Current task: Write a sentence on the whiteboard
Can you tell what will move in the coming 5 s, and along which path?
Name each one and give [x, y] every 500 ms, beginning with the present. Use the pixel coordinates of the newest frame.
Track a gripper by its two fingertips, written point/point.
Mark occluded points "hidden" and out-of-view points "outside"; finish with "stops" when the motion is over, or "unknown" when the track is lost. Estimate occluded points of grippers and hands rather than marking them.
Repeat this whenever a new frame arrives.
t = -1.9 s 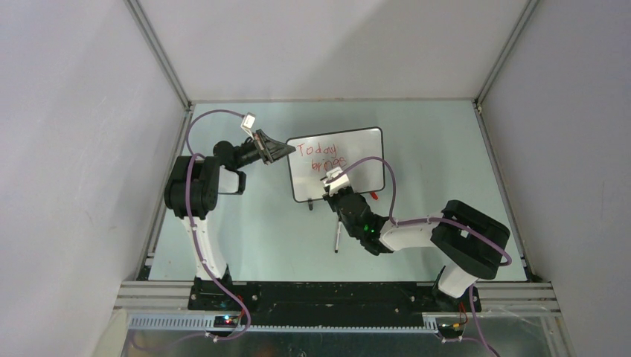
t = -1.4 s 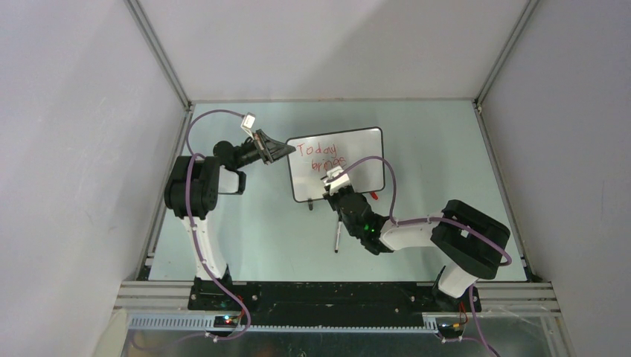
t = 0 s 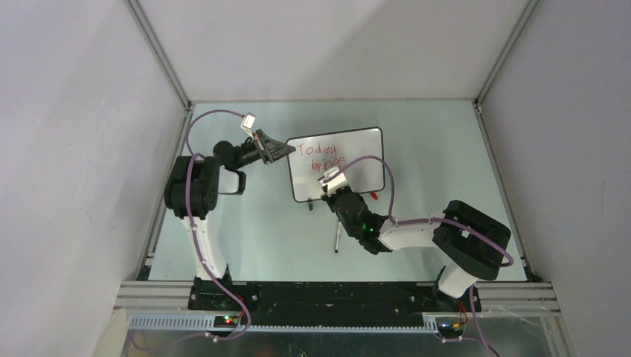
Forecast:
white marker with red tip: [328, 191] [328, 193] [327, 194] [326, 194] [329, 192] [337, 189] [343, 187] [341, 186] stops

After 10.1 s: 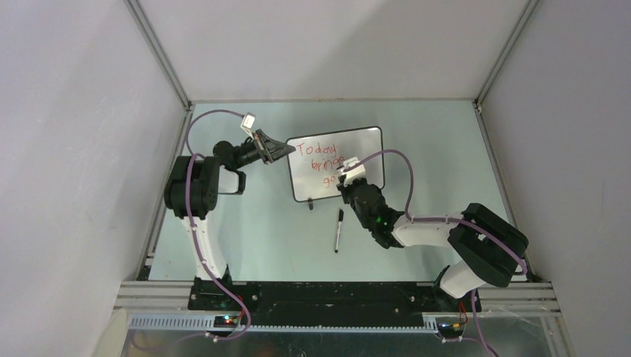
white marker with red tip: [342, 183] [341, 183] [340, 184] [341, 184] [342, 184] [342, 184] [343, 183] [343, 183] [356, 180] stops
robot's right gripper: [343, 175]/[345, 174] [341, 174]/[343, 174] [339, 177]/[341, 176] [342, 179]/[344, 178] [344, 177]/[346, 176] [343, 175]/[345, 174] [343, 175]/[344, 174] [345, 177]/[347, 176] [355, 169]/[357, 168] [351, 173]/[353, 173] [351, 174]/[353, 173]

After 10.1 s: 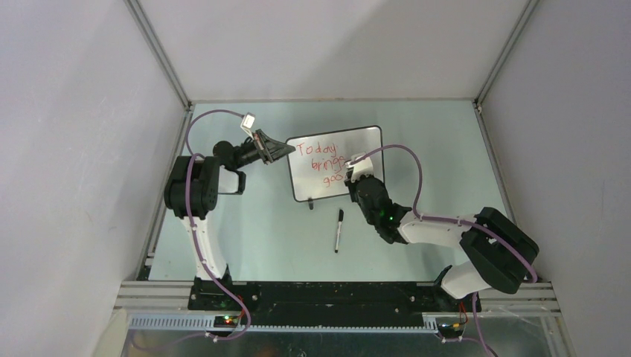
white marker with red tip: [351, 178] [362, 176] [368, 180] [380, 188] [397, 192] [411, 195] [421, 195] [431, 196] [445, 196] stops
robot's left gripper: [294, 147]/[294, 147] [294, 147]/[294, 147] [286, 151]/[290, 155] [273, 153]/[278, 157] [268, 157]/[281, 163] [235, 185]/[253, 181] [277, 180]/[293, 171] [335, 195]/[357, 190] [370, 192]/[386, 189] [366, 201]/[380, 196] [366, 198]/[376, 194]
robot's right gripper: [353, 176]/[355, 175] [358, 169]/[360, 168] [362, 175]/[364, 174] [375, 180]/[377, 180] [395, 189]/[397, 189] [412, 191]/[414, 191] [417, 190]/[419, 190] [437, 193]/[439, 193] [448, 194]/[450, 194] stops

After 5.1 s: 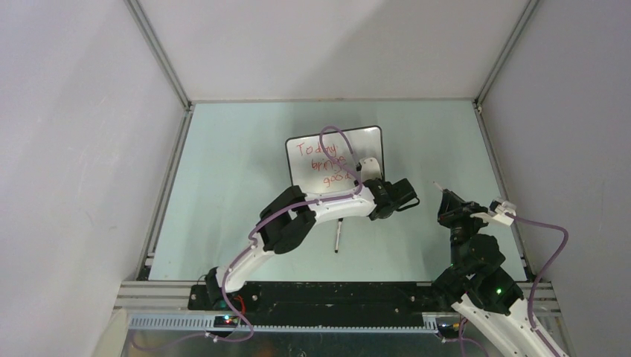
white marker with red tip: [445, 192] [444, 192] [444, 192] [446, 191] [445, 191] [434, 192] [424, 193] [417, 195] stops
robot's left gripper: [365, 197]/[375, 193] [371, 194]/[378, 191] [367, 198]/[372, 196] [364, 204]/[364, 204] [351, 213]/[351, 212] [289, 220]/[289, 220] [279, 226]/[280, 225] [273, 228]/[283, 220] [257, 225]/[268, 219] [269, 222]/[280, 217] [273, 224]/[280, 220]
robot's right gripper: [447, 190]/[449, 191] [446, 189]/[448, 190] [446, 189]/[448, 190] [449, 189]/[450, 190] [452, 189]/[454, 190] [438, 188]/[440, 189] [421, 191]/[423, 191] [418, 191]/[420, 191] stops

